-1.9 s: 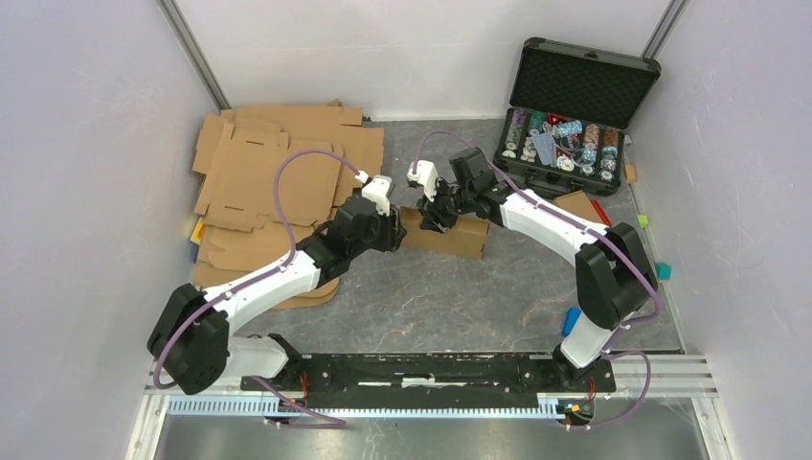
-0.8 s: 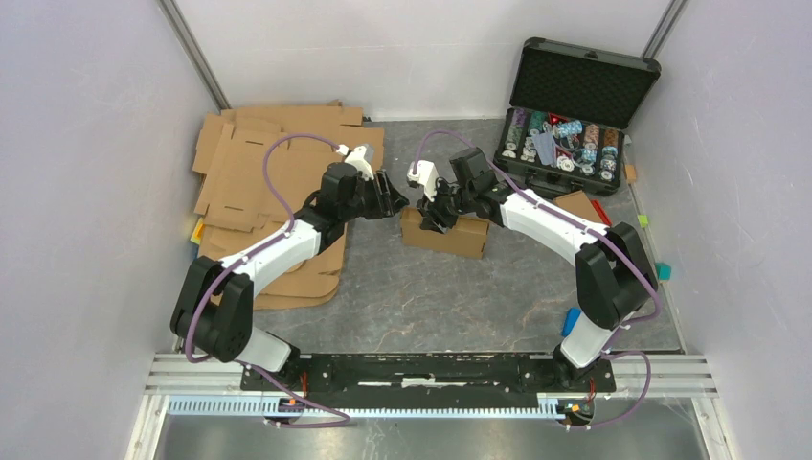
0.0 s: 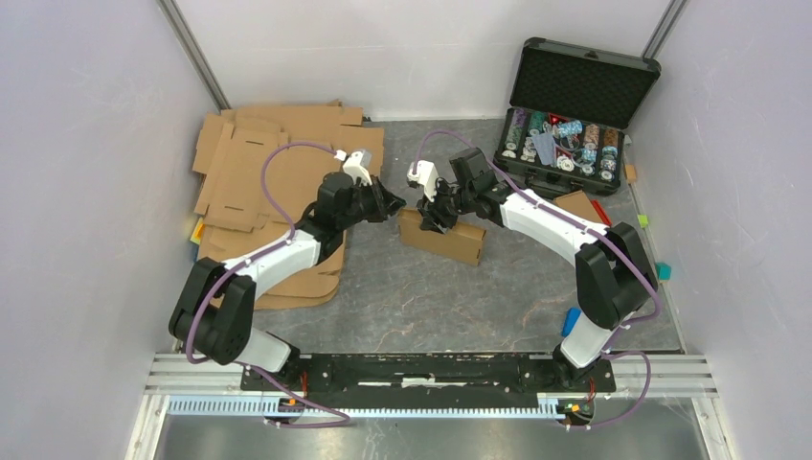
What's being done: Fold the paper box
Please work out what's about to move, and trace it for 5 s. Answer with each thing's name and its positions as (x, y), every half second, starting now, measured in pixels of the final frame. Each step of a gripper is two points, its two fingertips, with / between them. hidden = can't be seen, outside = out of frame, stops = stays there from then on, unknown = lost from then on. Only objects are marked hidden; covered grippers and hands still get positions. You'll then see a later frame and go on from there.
robot's left gripper: (402, 202)/(403, 202) (401, 204)/(402, 204) (401, 206)/(401, 206) (401, 207)/(403, 207) (377, 211)/(399, 210) (384, 216)/(404, 216) (389, 211)/(402, 212) (392, 212)/(401, 213) (395, 214)/(401, 215) stops
robot's right gripper: (422, 226)/(426, 214) (422, 226)/(427, 214) (422, 226)/(427, 214) (423, 226)/(427, 214) (423, 230)/(427, 214) (425, 228)/(432, 203) (429, 212)/(442, 183) (463, 224)/(487, 201) (486, 224)/(499, 215) (488, 225)/(494, 221) (488, 226)/(493, 223)

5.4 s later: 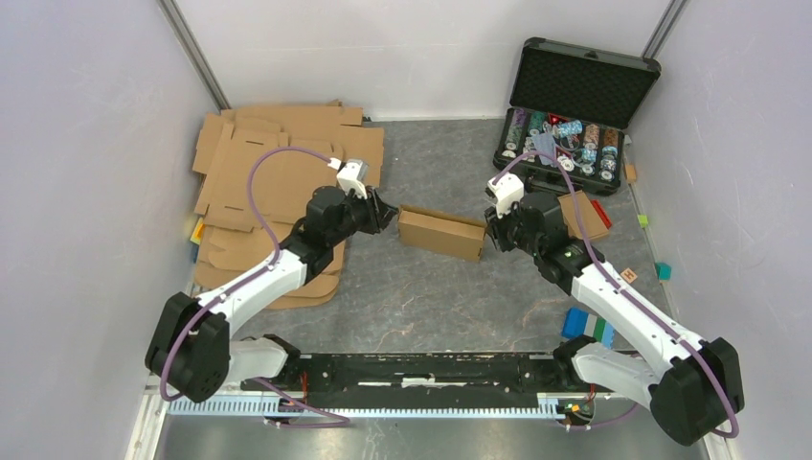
robot's left gripper: (390, 207)/(396, 209) (393, 211)/(399, 212) (398, 207)/(400, 207) (400, 207)/(400, 207) (401, 208)/(401, 208) (402, 208)/(402, 208) (401, 207)/(401, 207) (401, 208)/(401, 208) (402, 209)/(402, 209) (408, 213)/(408, 213) (408, 213)/(408, 213)

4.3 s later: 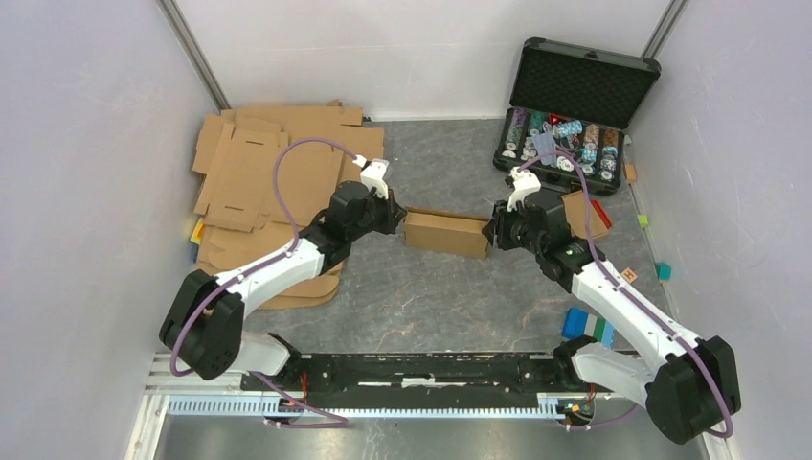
robot's right gripper: (483, 229)/(491, 228) (482, 228)/(499, 224) (482, 211)/(502, 211) (492, 220)/(502, 222) (490, 230)/(503, 230) (487, 214)/(509, 213) (491, 218)/(509, 221) (492, 223)/(507, 224) stops

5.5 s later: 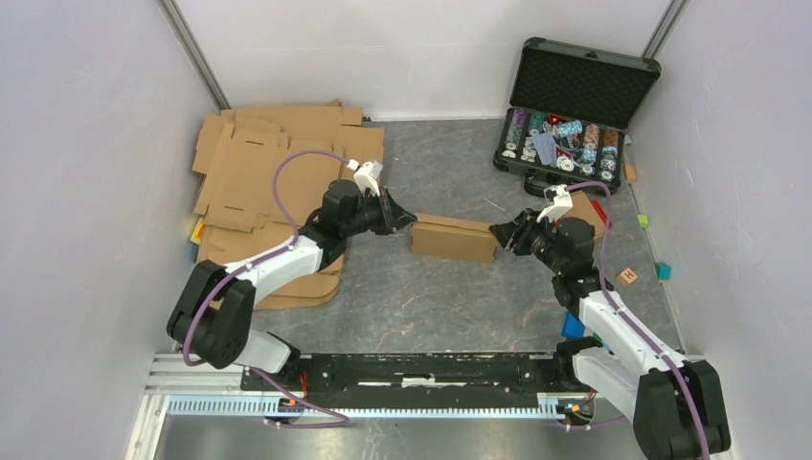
robot's left gripper: (414, 218)/(415, 218) (403, 224)/(410, 224) (397, 227)/(415, 226) (403, 221)/(417, 218) (409, 221)/(415, 219) stops

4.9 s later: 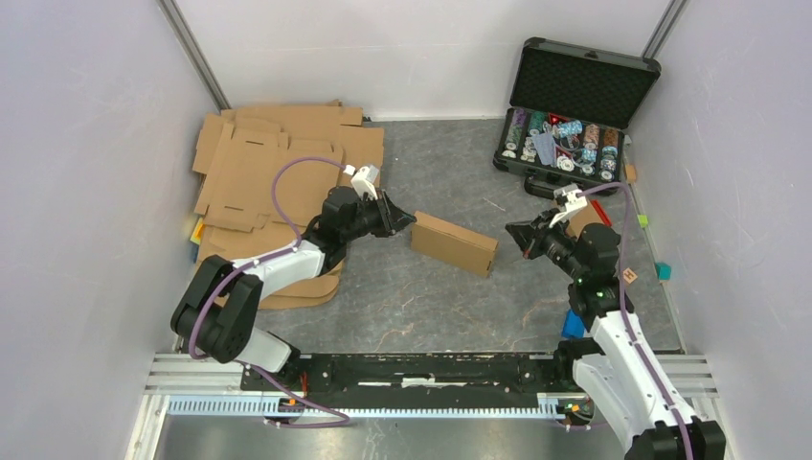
robot's right gripper: (507, 225)/(507, 225) (494, 240)/(494, 240) (493, 235)/(493, 235) (491, 245)/(491, 245) (486, 242)/(486, 242) stops

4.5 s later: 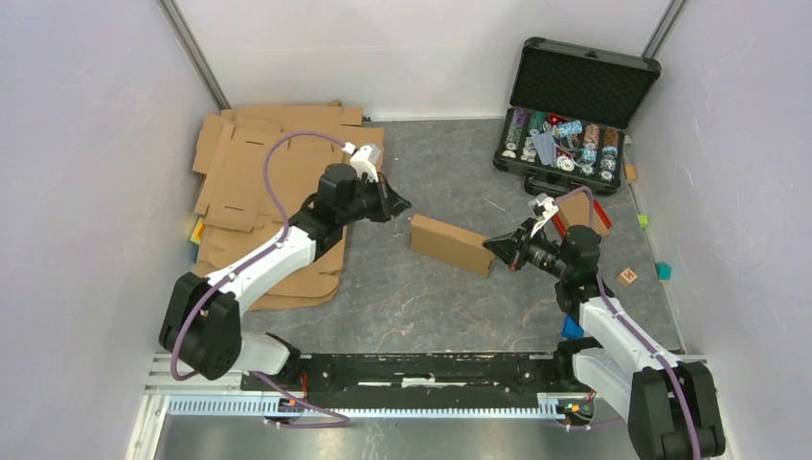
brown cardboard box: (453, 245) (453, 247) (453, 249) (454, 250) (454, 250) (456, 251) hidden (590, 201) (586, 210) stops
robot's left gripper: (410, 205)/(410, 205) (415, 218)/(415, 218) (399, 233)/(401, 233) (387, 239)/(396, 241) (385, 238)/(395, 240) (383, 237)/(394, 239) (383, 236)/(394, 238) (384, 238)/(394, 240) stops
robot's right gripper: (484, 243)/(484, 243) (484, 242)/(486, 240) (481, 228)/(505, 212) (448, 237)/(467, 208) (429, 244)/(434, 217) (440, 248)/(441, 237) (476, 223)/(481, 213) (563, 190)/(573, 184) (567, 202)/(588, 183) (535, 183)/(570, 168) (535, 238)/(571, 233)

